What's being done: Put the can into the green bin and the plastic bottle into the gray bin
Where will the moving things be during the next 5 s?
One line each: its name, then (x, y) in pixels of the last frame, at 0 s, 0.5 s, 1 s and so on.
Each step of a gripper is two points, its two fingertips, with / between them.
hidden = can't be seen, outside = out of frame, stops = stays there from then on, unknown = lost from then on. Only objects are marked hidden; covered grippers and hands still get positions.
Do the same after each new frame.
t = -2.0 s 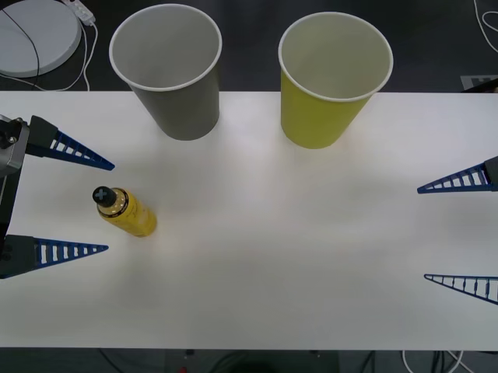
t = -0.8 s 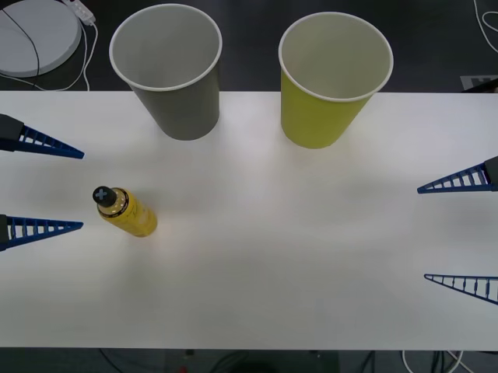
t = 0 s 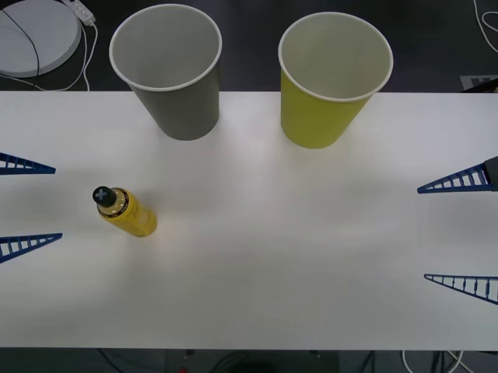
robot's left gripper: (60, 233)/(55, 173) (56, 242)/(46, 185) (59, 248)/(46, 192) (70, 250)/(54, 197) (88, 247)/(69, 197) (116, 235)/(96, 188) (138, 228)/(118, 182) (148, 223)/(128, 177) (144, 214)/(133, 188) (142, 208)/(136, 196) (143, 201)/(138, 189)

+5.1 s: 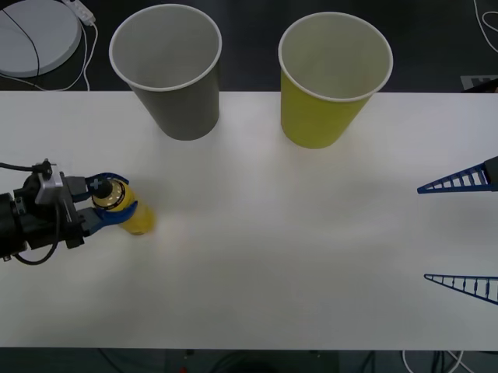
yellow plastic bottle with black cap: (122, 207) (108, 190) (95, 178) (83, 166) (52, 153) (23, 135) (12, 114) (13, 84) (18, 50) (35, 20) (57, 1)
robot's left gripper: (140, 199)/(134, 187) (127, 183)/(121, 171) (114, 164)/(106, 152) (105, 152)/(96, 142) (83, 141)/(74, 130) (53, 124)/(44, 112) (41, 104)/(33, 92) (41, 79)/(33, 67) (49, 39)/(41, 27) (73, 9)/outside outside

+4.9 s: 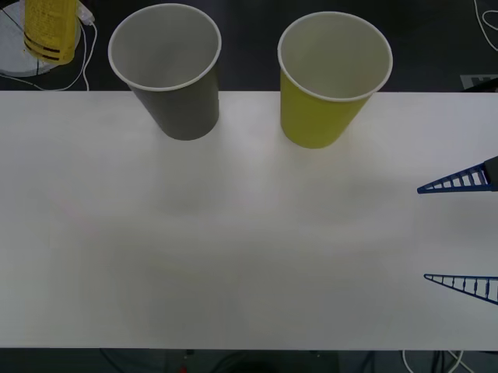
yellow plastic bottle with black cap: (54, 2) (81, 0) (113, 0) (130, 0) (154, 32) (168, 69) (168, 77) (168, 72) (167, 72) (163, 82) (163, 80)
robot's left gripper: outside outside outside outside outside outside outside (124, 32)/outside (98, 75)/(95, 32) (94, 124)/(99, 77) (126, 162)/(127, 109)

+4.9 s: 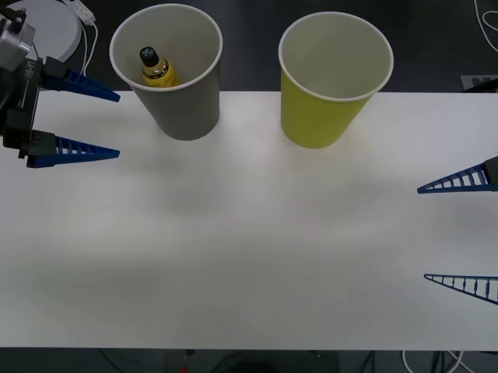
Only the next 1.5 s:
robot's left gripper: (118, 153)/(119, 102) (133, 188)/(137, 130) (129, 216)/(135, 154) (119, 233)/(126, 166)

